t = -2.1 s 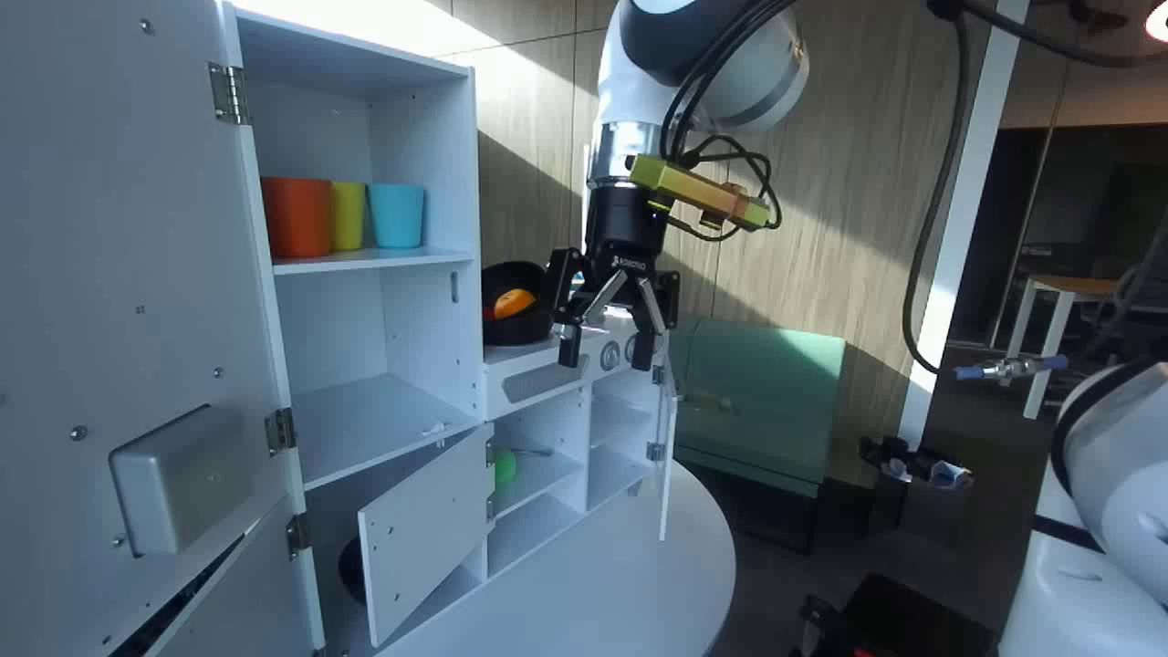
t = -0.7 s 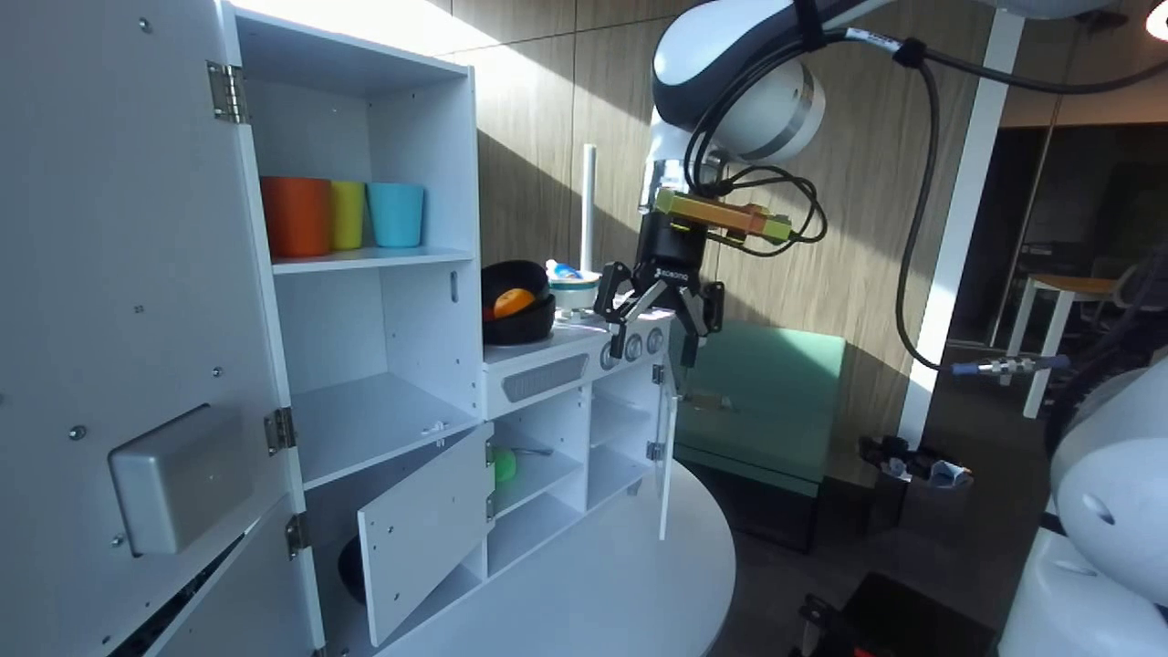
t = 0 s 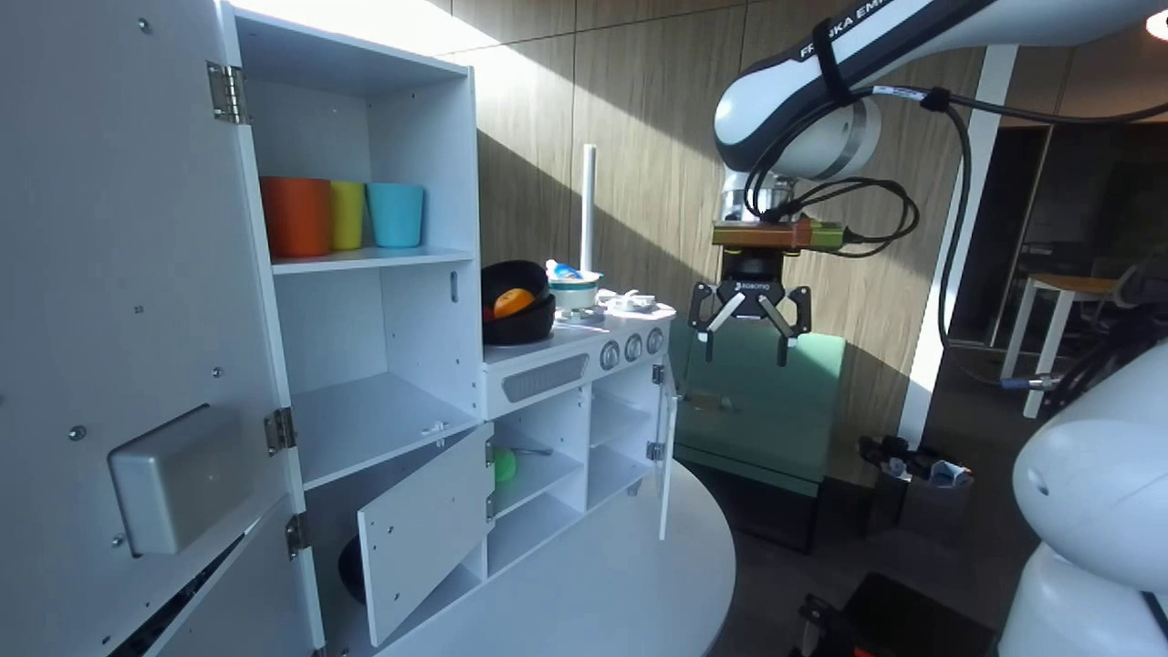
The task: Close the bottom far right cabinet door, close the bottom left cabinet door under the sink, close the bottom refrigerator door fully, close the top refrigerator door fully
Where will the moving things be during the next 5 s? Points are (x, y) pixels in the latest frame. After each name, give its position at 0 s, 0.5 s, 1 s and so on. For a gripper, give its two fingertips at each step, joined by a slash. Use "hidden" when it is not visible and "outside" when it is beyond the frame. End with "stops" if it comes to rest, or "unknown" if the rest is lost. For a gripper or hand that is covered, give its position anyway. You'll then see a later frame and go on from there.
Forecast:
white oven door with window: (668, 456) (668, 456) (668, 456) (668, 456) (662, 453) (641, 442) (626, 434) stops
gripper: (781, 365)/(714, 361) (815, 381)/(752, 375) (790, 390)/(729, 381) (767, 414)/(715, 398) (740, 433)/(699, 413) (704, 425)/(666, 404) (699, 432)/(654, 417) (652, 431)/(597, 422) (605, 442)/(543, 437) (594, 448)/(528, 444) (562, 462)/(492, 458)

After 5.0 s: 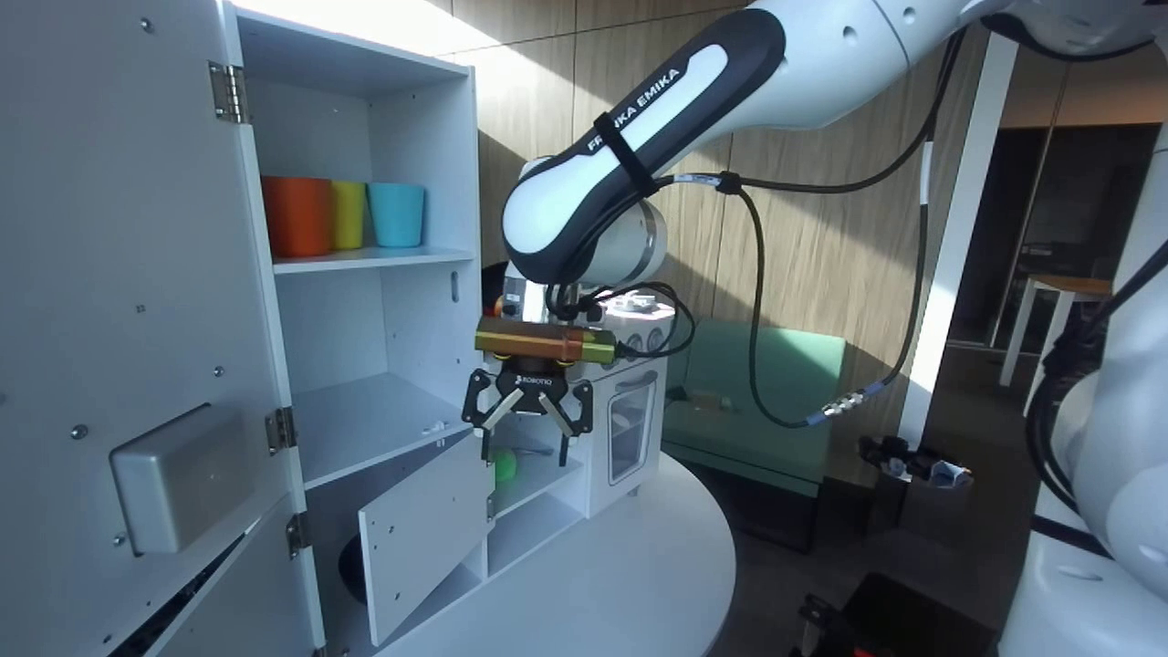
small white cabinet door: (429, 527) (429, 527) (434, 530) (448, 536) (489, 532) (545, 513) (557, 503) (561, 495) (566, 480) (561, 472) (546, 458)
gripper: (562, 462)/(492, 458) (479, 466)/(403, 452) (438, 512)/(358, 499) (457, 520)/(380, 509) (559, 496)/(487, 508) (637, 444)/(571, 474) (576, 478)/(502, 487) (601, 482)/(541, 501) (618, 437)/(564, 456) (630, 433)/(579, 454) (619, 421)/(569, 436)

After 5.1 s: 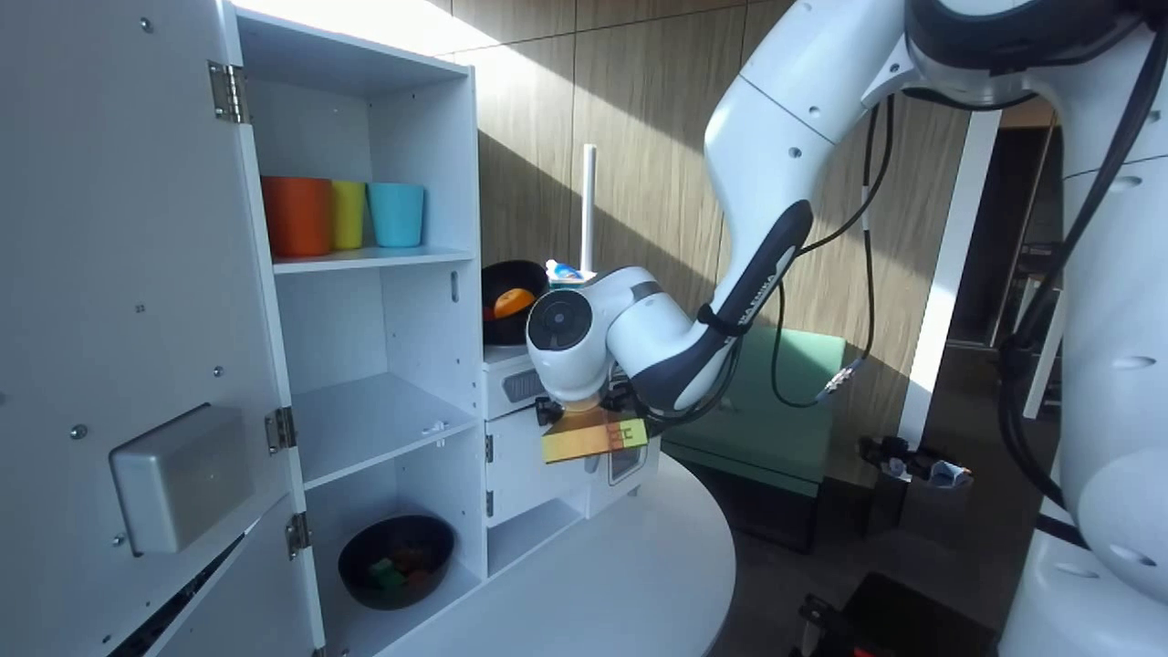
short white refrigerator door: (243, 611) (243, 611) (243, 611) (243, 611) (243, 611) (243, 611) (243, 611) (243, 611) (243, 614) (273, 613) (337, 606)
gripper: (611, 414)/(561, 424) (601, 421)/(550, 417) (530, 442)/(468, 428) (429, 512)/(341, 490) outside (287, 642)/(142, 641) (325, 632)/(199, 636) (282, 634)/(145, 644) (260, 636)/(124, 638) (290, 649)/(161, 653) (389, 610)/(286, 623)

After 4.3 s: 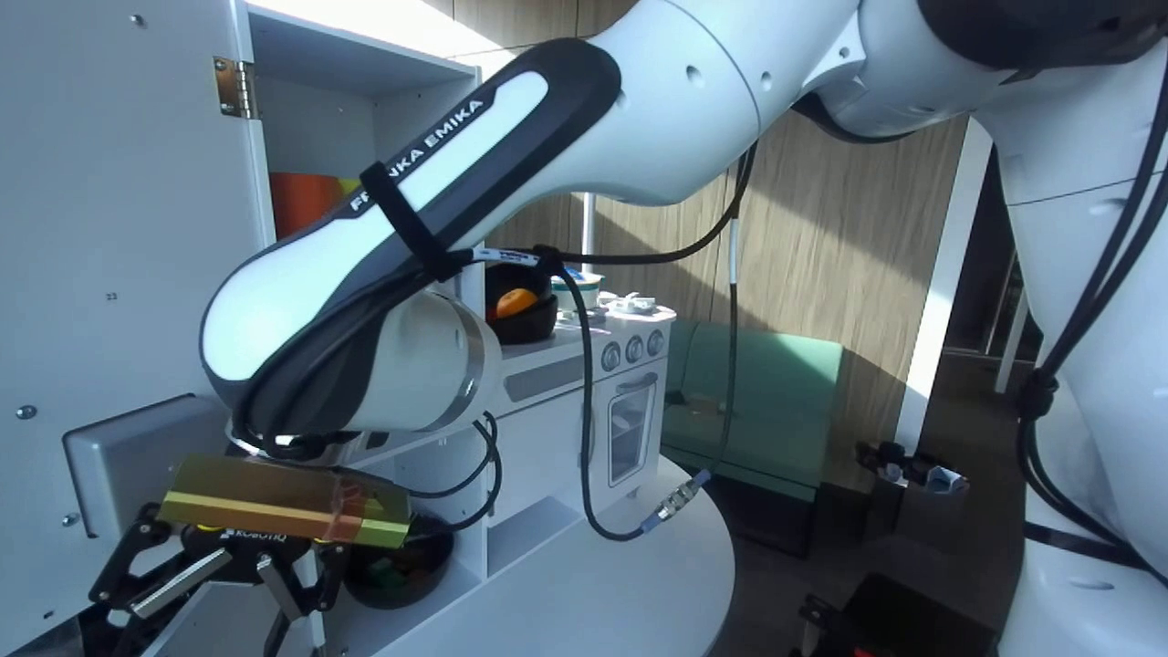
short white refrigerator door: (243, 617) (307, 609) (372, 602) (409, 589) (405, 555) (402, 545) stops
gripper: (264, 652)/(127, 655) (339, 632)/(226, 637) (458, 569)/(366, 598) (533, 489)/(468, 536) (524, 438)/(469, 486) (484, 433)/(414, 463) (422, 400)/(326, 404) (392, 271)/(293, 232) (355, 138)/(254, 67) (308, 16)/outside outside

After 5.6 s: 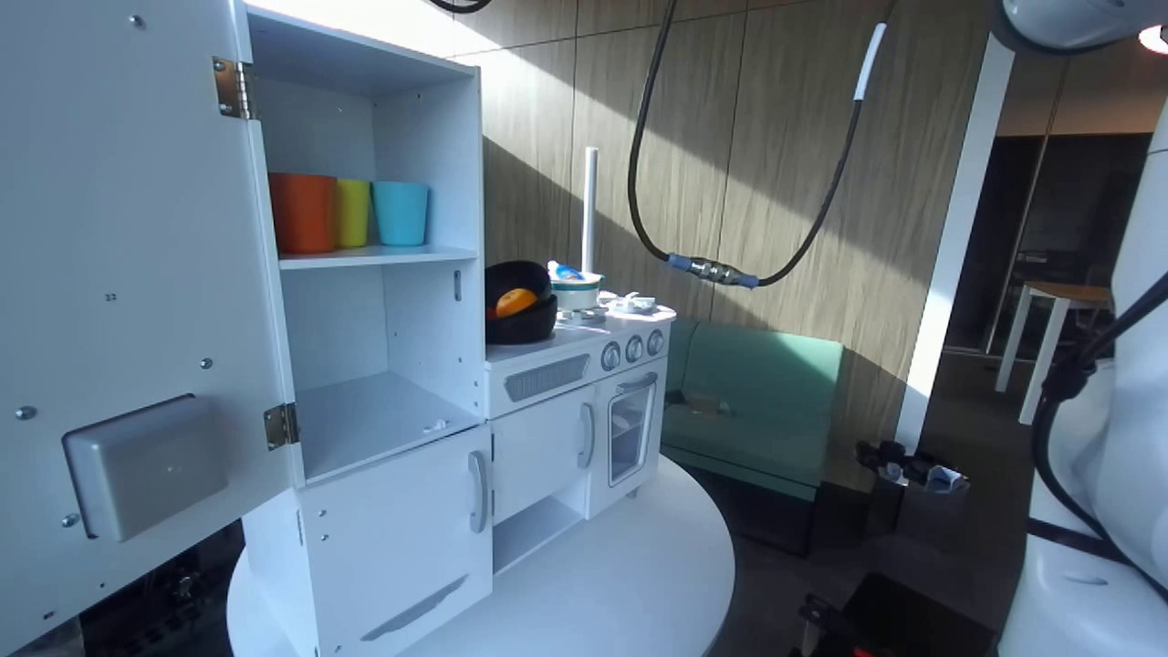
tall white refrigerator door with dispenser: (115, 288) (117, 290) (135, 300) (182, 306) (215, 308) (215, 308) (196, 310) (171, 309) (151, 307) (235, 295) (324, 275)
gripper: outside outside outside outside outside (361, 27)/outside (361, 36)/outside (336, 10)/outside outside outside outside

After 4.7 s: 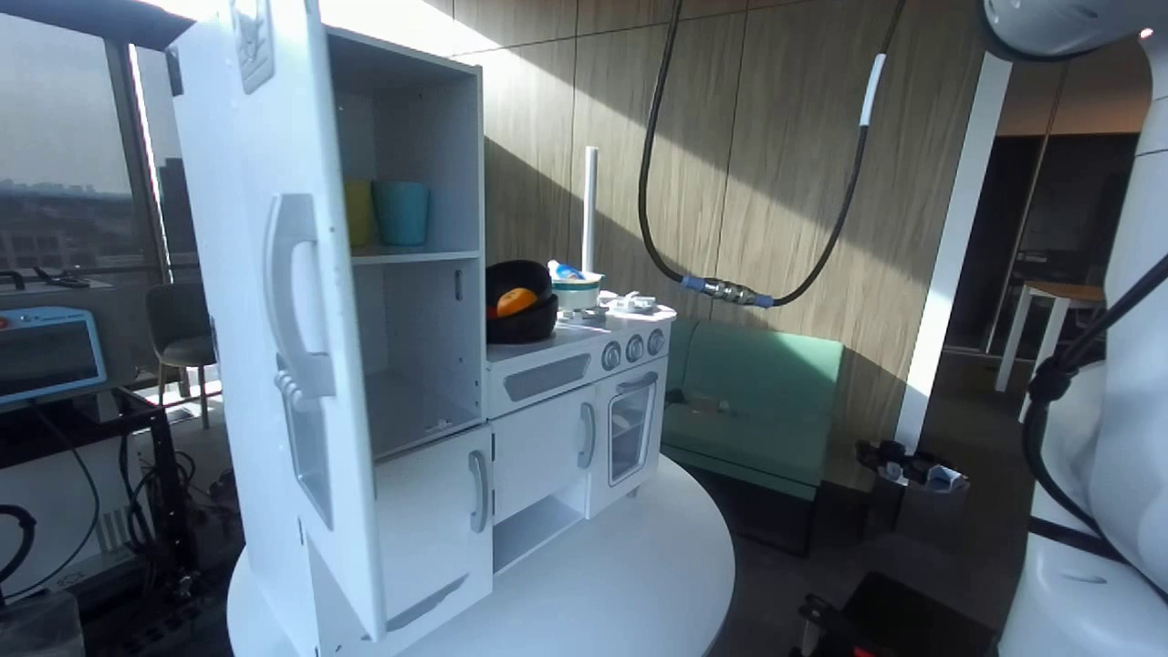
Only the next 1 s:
tall white refrigerator door with dispenser: (305, 287) (341, 264) (376, 242)

